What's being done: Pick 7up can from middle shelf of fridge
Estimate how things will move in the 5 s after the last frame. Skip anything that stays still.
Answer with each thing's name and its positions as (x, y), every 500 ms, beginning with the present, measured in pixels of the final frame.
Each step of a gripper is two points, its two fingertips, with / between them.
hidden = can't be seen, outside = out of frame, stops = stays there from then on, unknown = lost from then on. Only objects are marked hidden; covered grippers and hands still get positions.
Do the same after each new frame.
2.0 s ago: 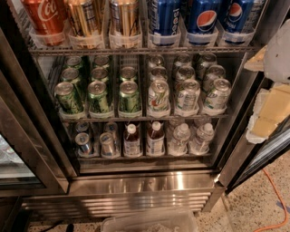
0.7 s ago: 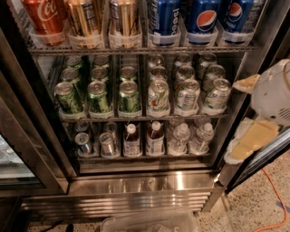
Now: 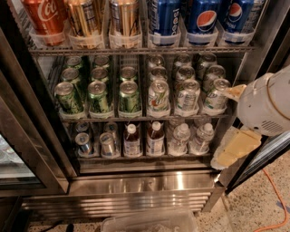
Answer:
robot gripper with yellow fingers: (214, 166)/(222, 92) (204, 172)/(224, 100) (190, 169)/(222, 102) (177, 162)/(220, 102) (169, 155)/(220, 104) (168, 154)/(219, 105) (164, 149)/(217, 107) (155, 140)/(213, 109) (150, 133)/(208, 110) (148, 129)/(203, 111) (151, 142)/(203, 111)

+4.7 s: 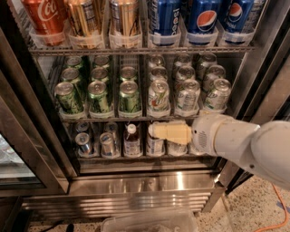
robot gripper with yellow fingers: (149, 130)/(201, 112) (152, 148)/(203, 111) (154, 155)/(203, 108) (154, 156)/(202, 105) (156, 152)/(204, 101) (156, 140)/(207, 95) (155, 130)/(209, 91) (156, 122)/(212, 88) (160, 119)/(214, 88) (165, 116)/(213, 90) (169, 114)/(212, 92)

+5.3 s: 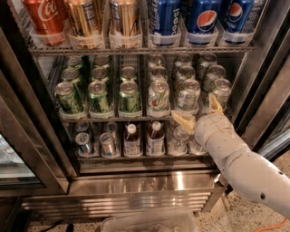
robot gripper with yellow fingers: (172, 112)/(211, 93) (171, 110)/(206, 94) (170, 108)/(204, 92) (168, 105)/(202, 90) (168, 102)/(203, 88) (169, 100)/(203, 87) (170, 99)/(201, 88) (174, 97)/(200, 88) (173, 97)/(198, 88) (173, 97)/(198, 88) (172, 96)/(197, 85)

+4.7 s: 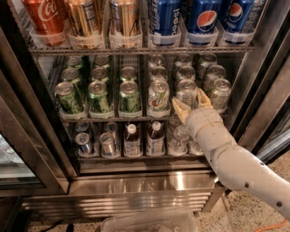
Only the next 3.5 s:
silver 7up can: (186, 96) (184, 93) (183, 89) (182, 91) (184, 101) (177, 113) (169, 124) (164, 132)
silver 7up can: (184, 81) (184, 81) (185, 83) (186, 87) (187, 96) stops
silver 7up can: (181, 68) (181, 68) (182, 70) (182, 74) (184, 80) stops
robot gripper with yellow fingers: (173, 97)/(198, 88) (171, 95)/(197, 84) (169, 92)/(195, 80) (169, 93)/(196, 81) (171, 106)/(199, 92) (164, 120)/(191, 100) (157, 134)/(182, 108) (152, 144)/(177, 113)

